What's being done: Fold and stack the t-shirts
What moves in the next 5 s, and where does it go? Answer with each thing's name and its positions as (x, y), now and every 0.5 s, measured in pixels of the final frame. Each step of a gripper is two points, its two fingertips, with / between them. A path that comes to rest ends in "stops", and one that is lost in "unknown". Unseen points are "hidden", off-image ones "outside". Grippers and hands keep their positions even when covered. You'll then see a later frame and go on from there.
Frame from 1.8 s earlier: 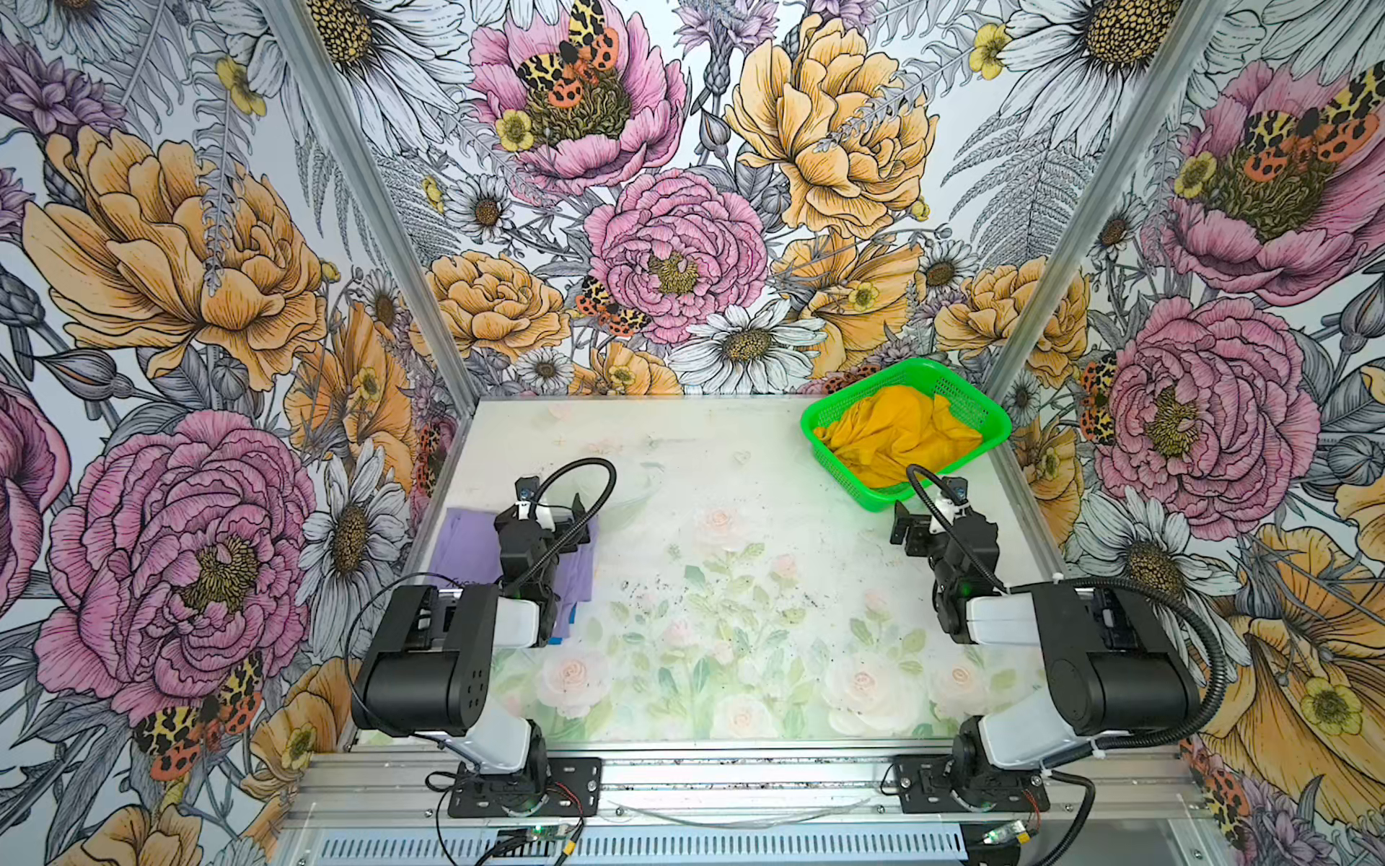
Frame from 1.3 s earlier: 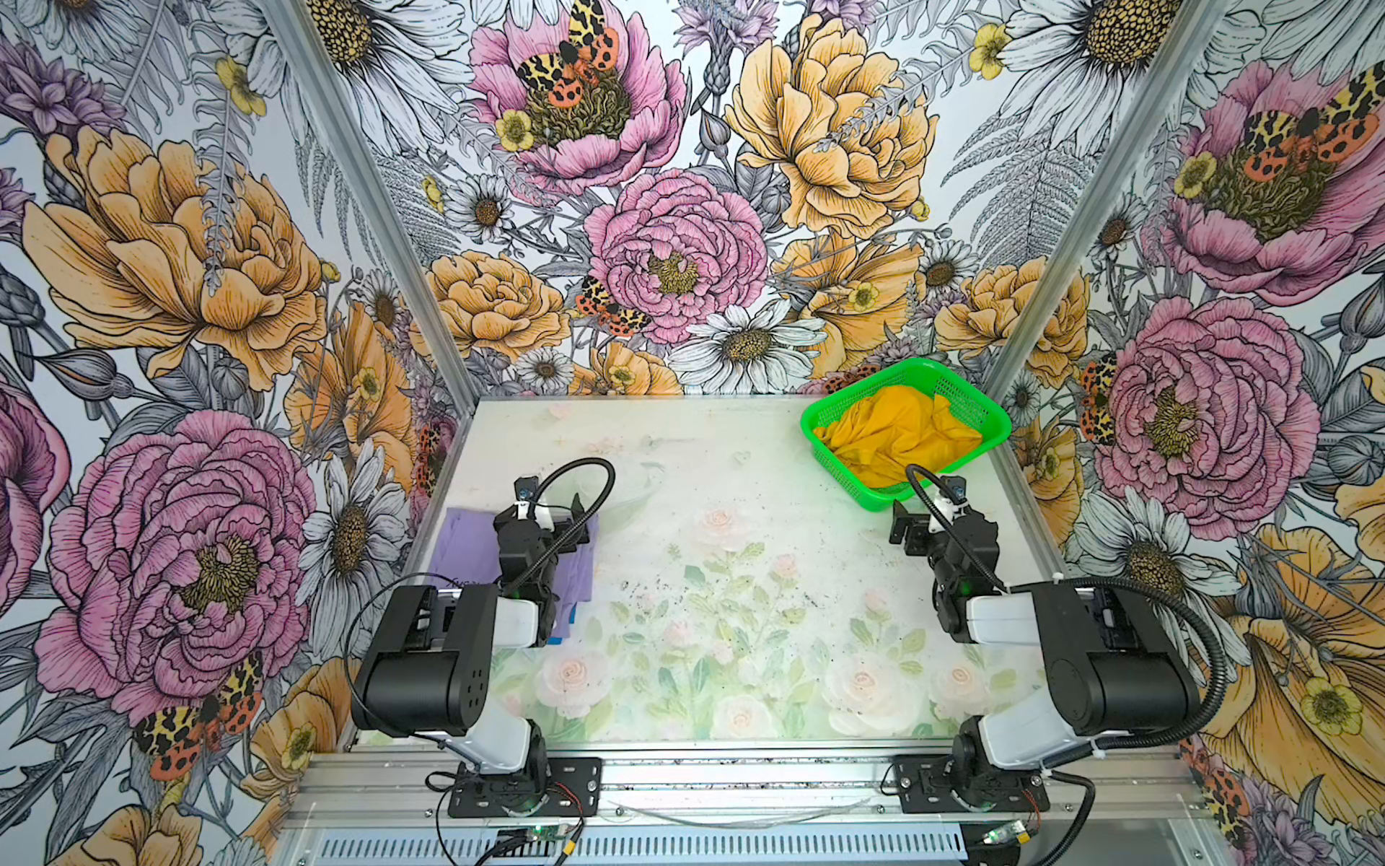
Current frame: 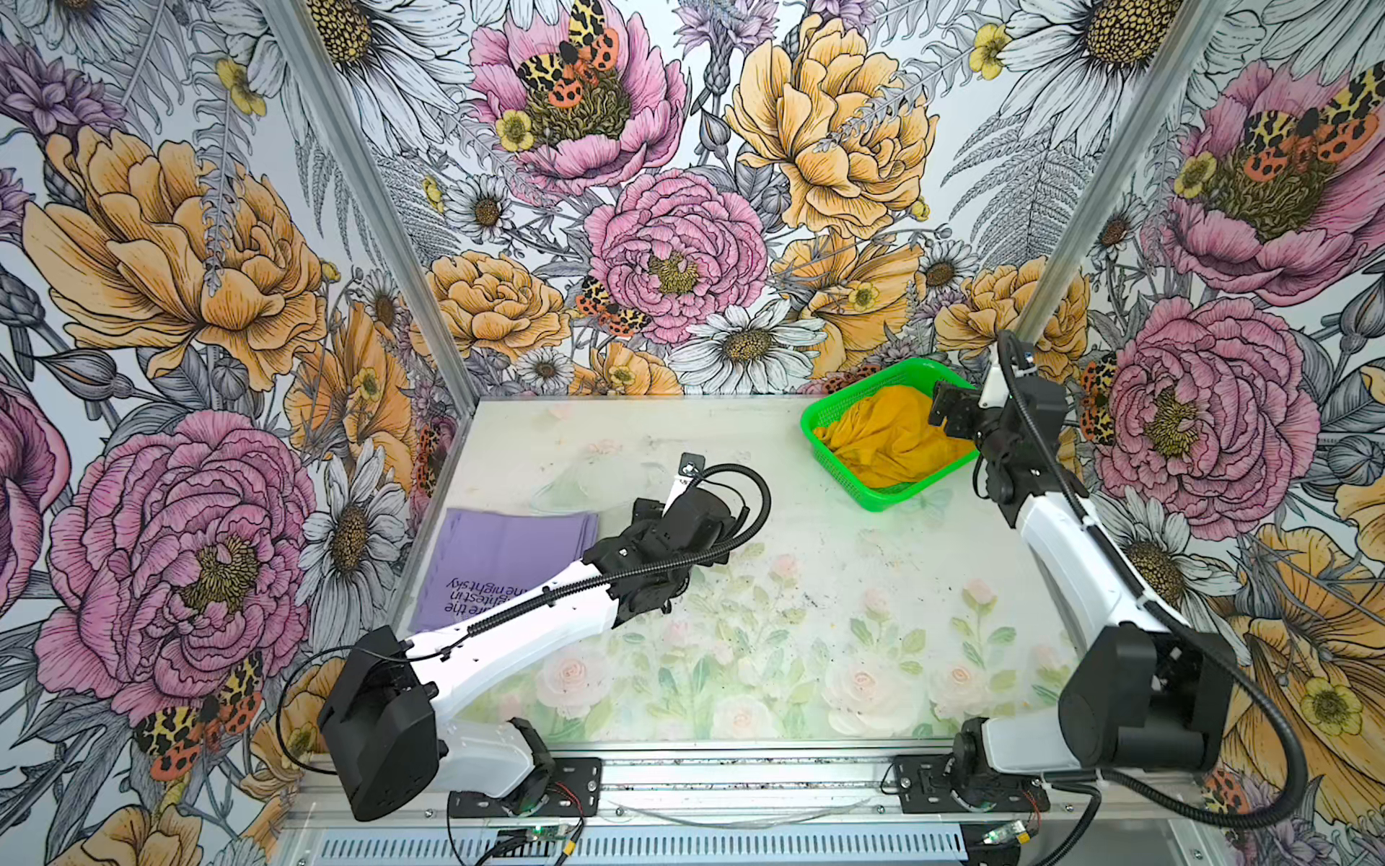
yellow t-shirt: (896, 435) (895, 436) (865, 425) (771, 408) (783, 535) (783, 535) (783, 535) (783, 535) (783, 533) (749, 528) (693, 526)
robot's left gripper: (661, 505)/(720, 517) (655, 536)/(716, 545) (640, 529)/(700, 533) (559, 507)/(610, 485) (576, 510)/(624, 489) (679, 553)/(730, 549) (674, 565)/(725, 561) (692, 586)/(734, 586) (706, 550)/(708, 550) (673, 408)/(674, 408) (644, 395)/(645, 396)
robot's right gripper: (936, 385)/(992, 394) (857, 432)/(894, 445) (844, 350)/(846, 350) (776, 277)/(777, 276) (885, 458)/(938, 473) (880, 480)/(926, 502) (827, 431)/(868, 450) (854, 469)/(900, 485) (842, 501)/(887, 508) (796, 534)/(838, 523) (774, 538)/(817, 517)

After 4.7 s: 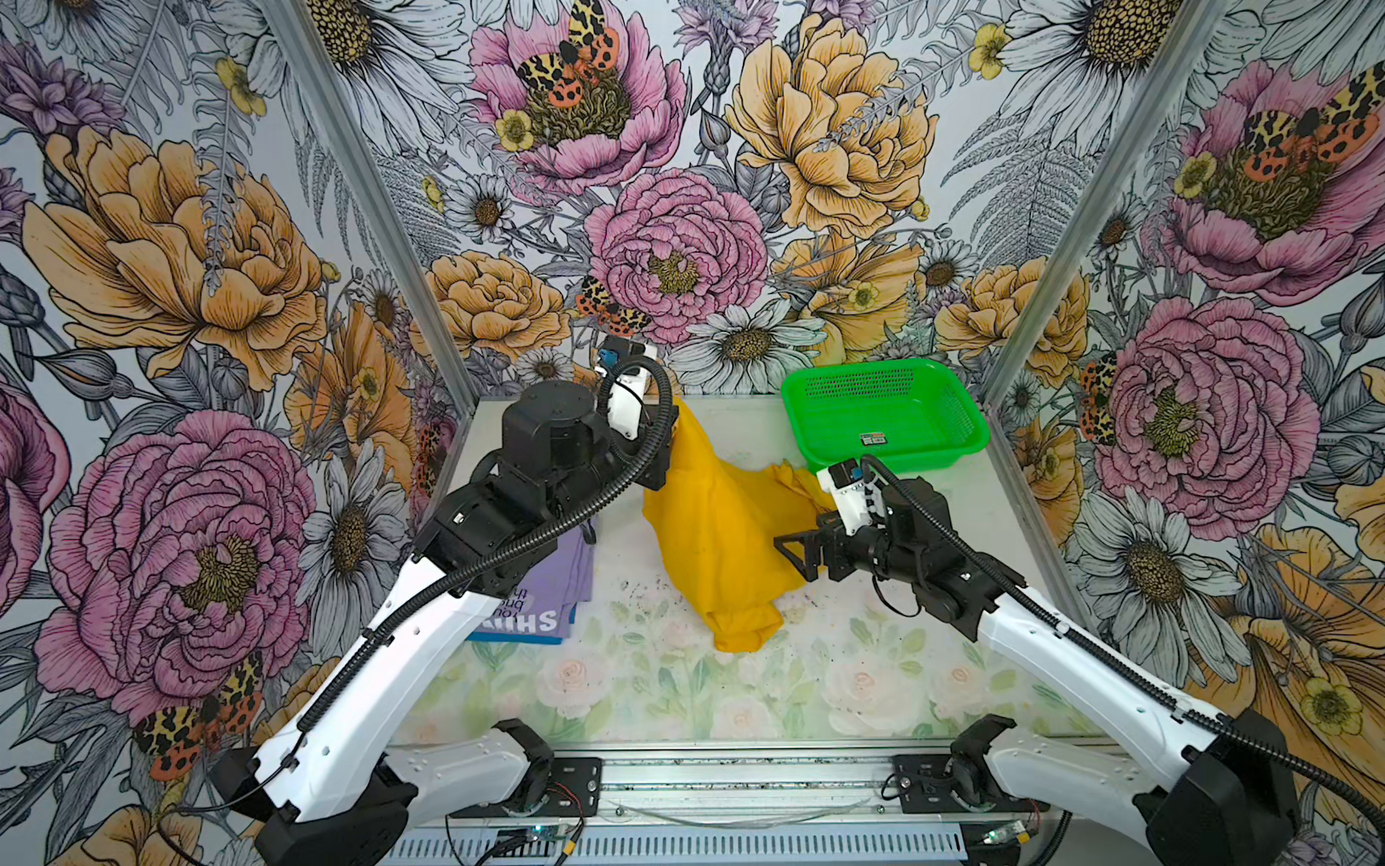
yellow t-shirt: (727, 528) (671, 524) (703, 585) (703, 587) (674, 520) (669, 501) (687, 532) stops
robot's left gripper: (673, 410)/(675, 410) (590, 402)/(591, 402) (640, 618)/(642, 618) (629, 626)/(630, 626) (576, 423)/(577, 423) (603, 531)/(605, 531) (630, 599)/(631, 599) (625, 598)/(626, 597) (615, 590)/(616, 590) stops
robot's right gripper: (777, 539)/(817, 520) (775, 525)/(822, 512) (732, 496)/(772, 489) (715, 508)/(726, 505) (741, 384)/(747, 382) (828, 522)/(880, 511) (735, 518)/(775, 508) (739, 532)/(744, 531) (755, 521)/(757, 520) (743, 546)/(759, 541) (751, 525)/(754, 524)

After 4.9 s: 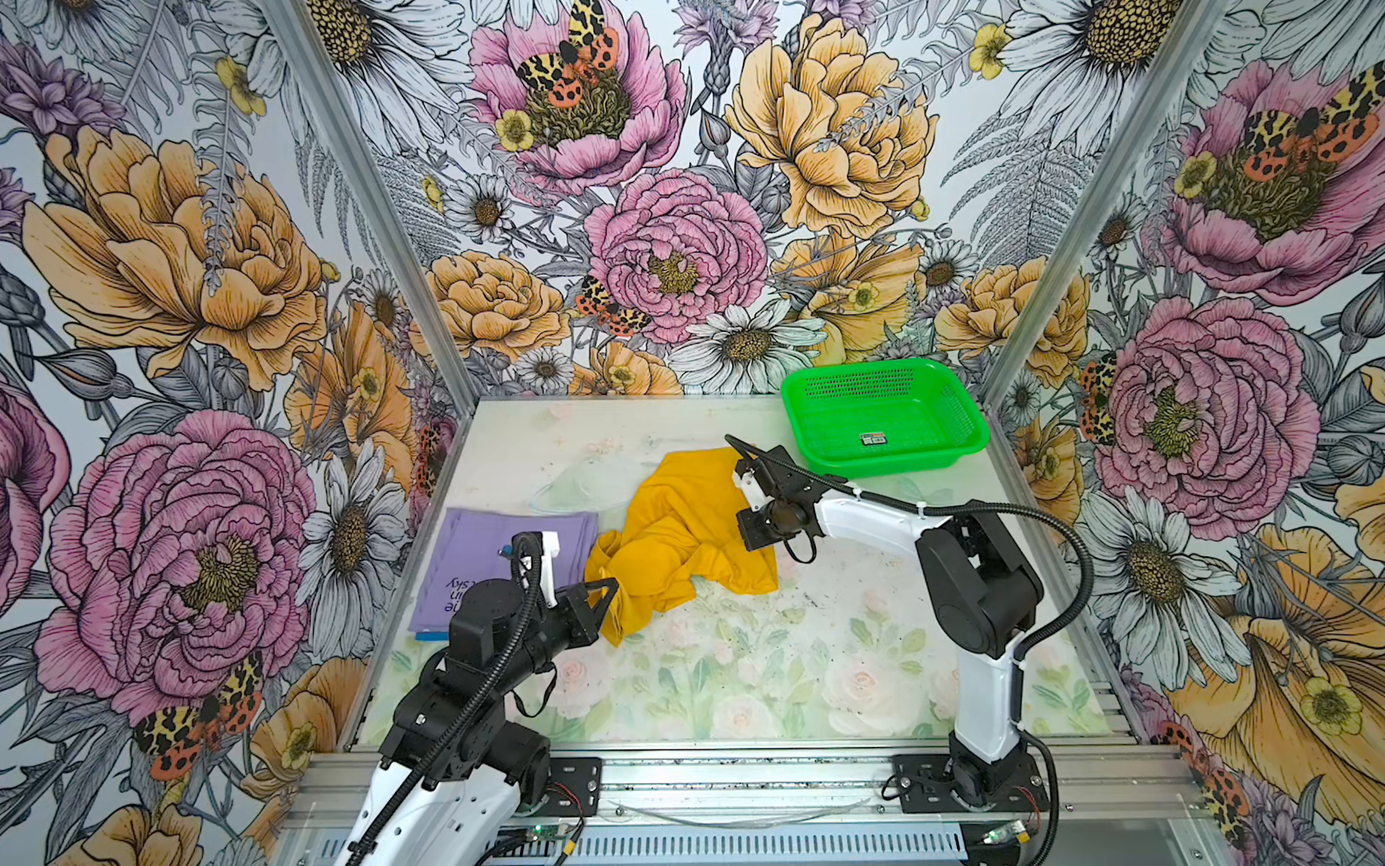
yellow t-shirt: (686, 535) (688, 520) (769, 501) (800, 469) (767, 481) (763, 551) (766, 559) (766, 559) (766, 559) (776, 527) (765, 481)
robot's left gripper: (615, 583)/(615, 583) (606, 537)/(608, 537) (546, 404)/(547, 404) (592, 334)/(593, 333) (551, 421)/(594, 444) (623, 555)/(671, 552) (686, 683)/(724, 692) (711, 705)/(737, 712) (724, 714)/(734, 717) (673, 597)/(674, 597) (528, 434)/(529, 434)
robot's right gripper: (744, 532)/(747, 531) (852, 462)/(853, 462) (974, 379)/(976, 378) (953, 315)/(955, 315) (1018, 367)/(1020, 367) (981, 521)/(982, 521) (1004, 523)/(1006, 524) (997, 515)/(999, 515) (992, 514)/(994, 514) (1005, 480)/(1007, 480) (1032, 406)/(1034, 406)

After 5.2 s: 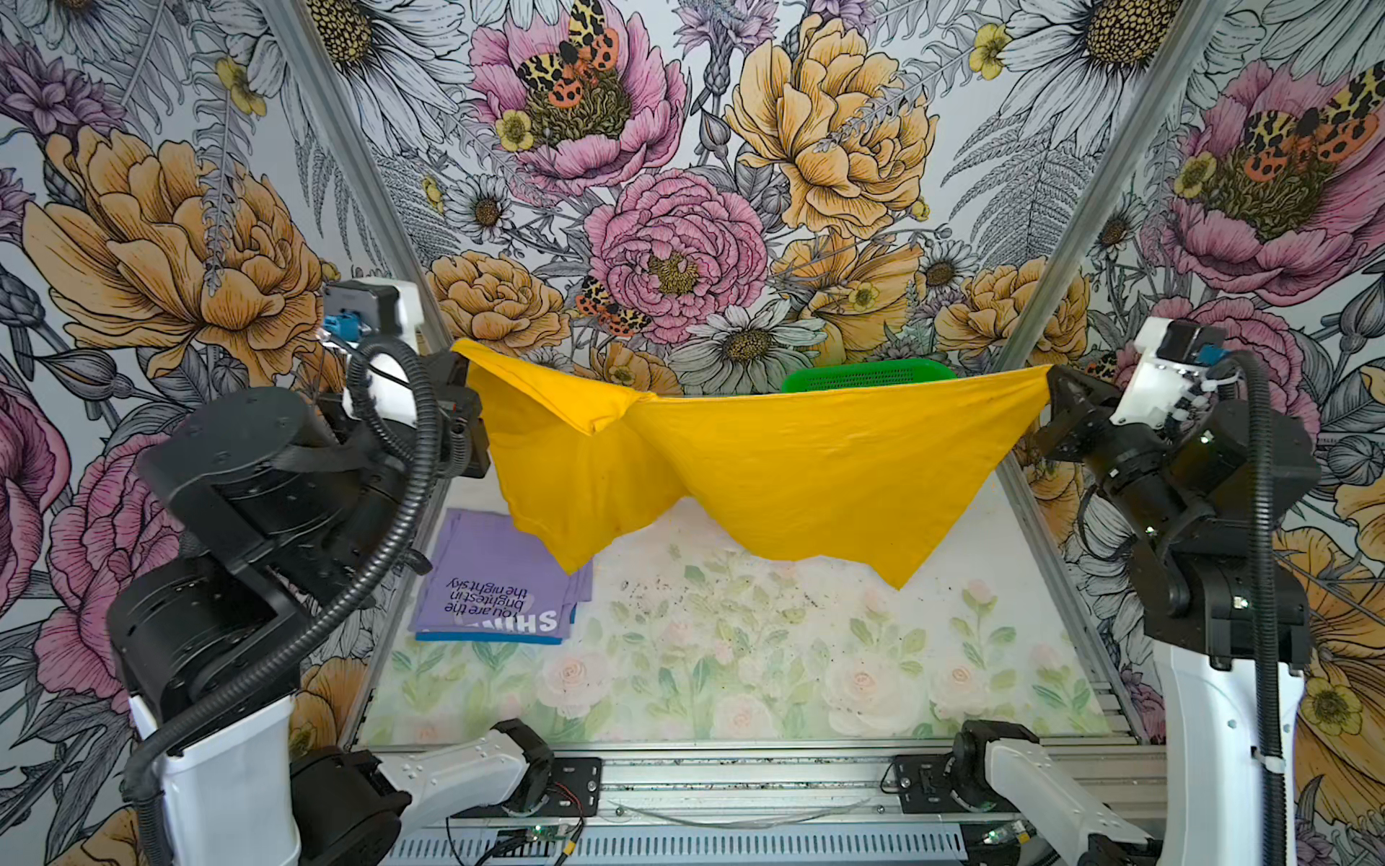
yellow t-shirt: (753, 463) (751, 528) (766, 593) (771, 610) (781, 576) (782, 587) (783, 598) stops
robot's left gripper: (471, 350)/(472, 350) (389, 300)/(391, 301) (488, 314)/(489, 314) (647, 415)/(648, 415) (657, 418)/(658, 418) (667, 472)/(668, 472) (672, 544)/(673, 544) (658, 561)/(659, 561) (646, 574)/(677, 579) (625, 529)/(676, 525) (634, 548)/(676, 540)
robot's right gripper: (1057, 369)/(1059, 369) (1157, 325)/(1159, 325) (1104, 356)/(1105, 356) (946, 481)/(947, 481) (951, 453)/(952, 454) (965, 492)/(966, 493) (966, 512)/(967, 513) (966, 538)/(967, 538) (961, 527)/(988, 545) (949, 495)/(979, 517) (936, 503)/(963, 523)

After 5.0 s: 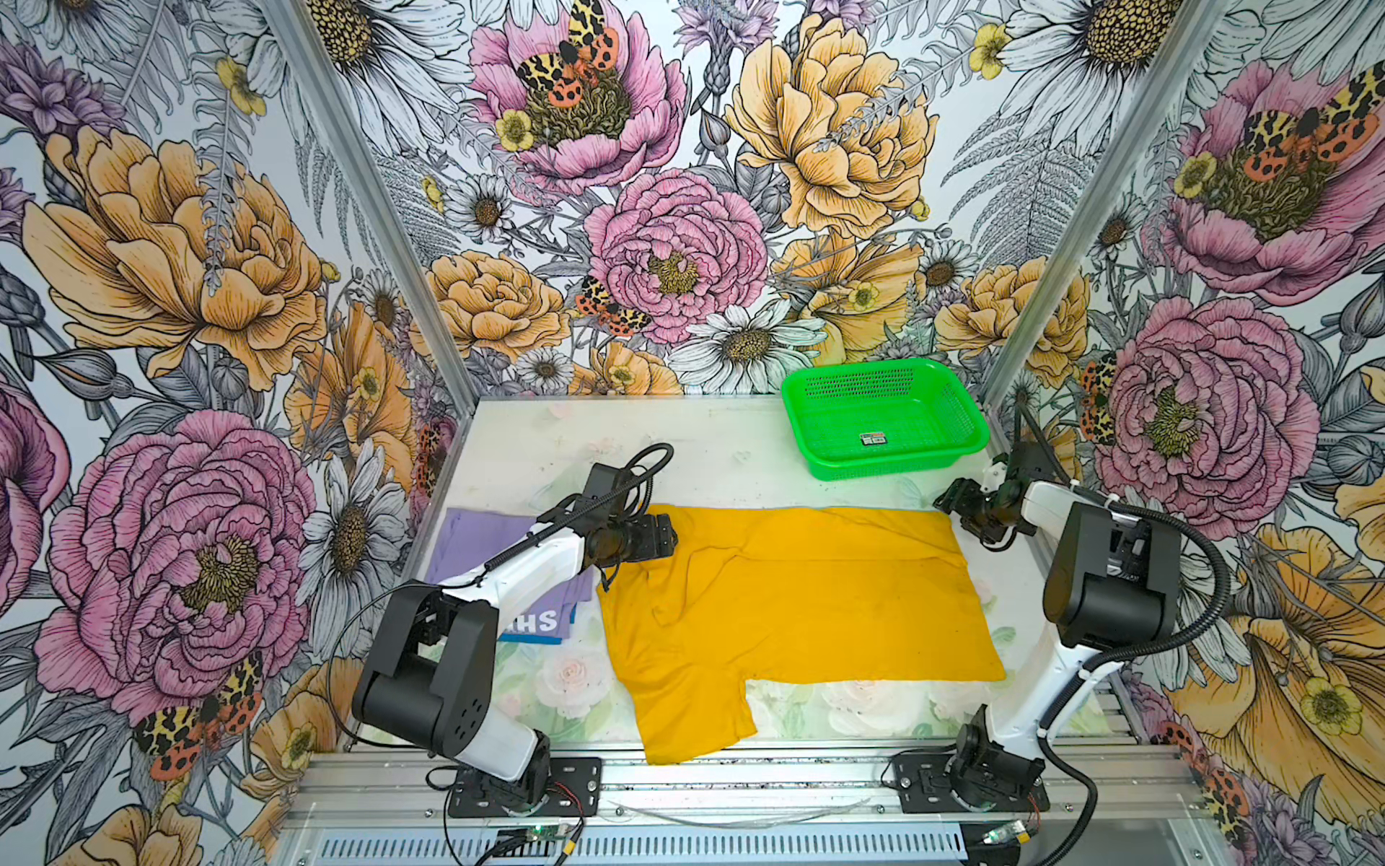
robot's left gripper: (634, 548)/(676, 540) (631, 547)/(668, 538) (639, 546)/(669, 539) (673, 545)/(703, 543) (669, 561)/(697, 560) (677, 548)/(678, 548) (651, 527)/(652, 527) (628, 547)/(671, 541) (645, 566)/(674, 561) (658, 555)/(668, 554) (664, 545)/(666, 545)
robot's right gripper: (936, 503)/(963, 523) (937, 509)/(944, 513) (975, 500)/(988, 508) (984, 477)/(1022, 501) (983, 478)/(1021, 503) (981, 483)/(1019, 509) (976, 506)/(1014, 532) (971, 526)/(1008, 553) (929, 524)/(964, 546) stops

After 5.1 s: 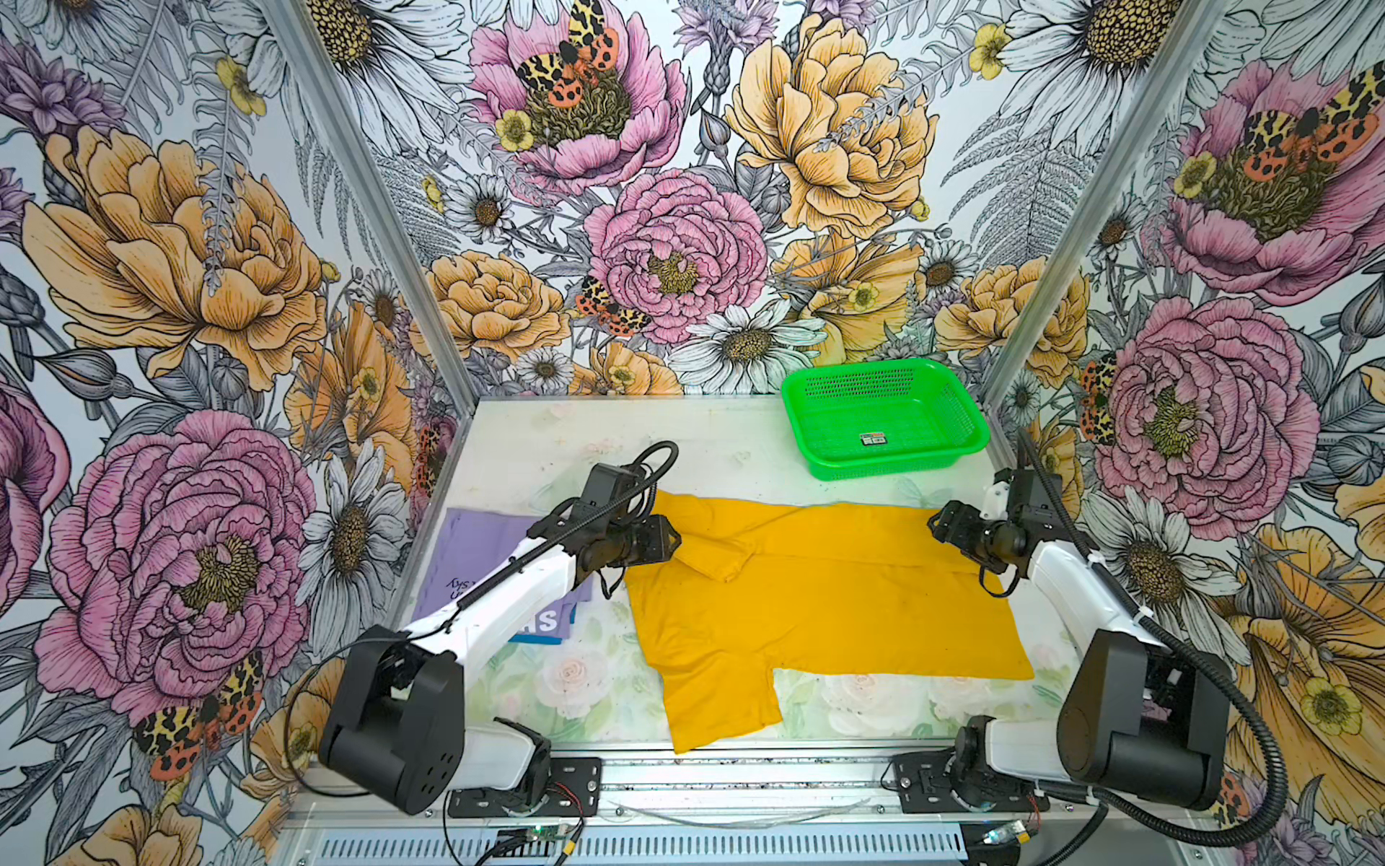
robot's left gripper: (660, 543)/(679, 540) (641, 566)/(684, 552) (633, 557)/(673, 540) (611, 556)/(651, 536) (612, 558)/(651, 539) (611, 560)/(651, 541) (619, 563)/(658, 546) (628, 577)/(669, 561) (634, 586)/(671, 573) (656, 578)/(669, 574) (671, 573)/(672, 573)
robot's right gripper: (930, 522)/(966, 543) (877, 527)/(912, 540) (742, 561)/(760, 561) (729, 564)/(746, 563) (726, 575)/(742, 574) (736, 576)/(740, 576) (752, 591)/(768, 591) (741, 590)/(749, 590) (764, 592)/(765, 592) (750, 587)/(760, 587) (740, 582)/(743, 582)

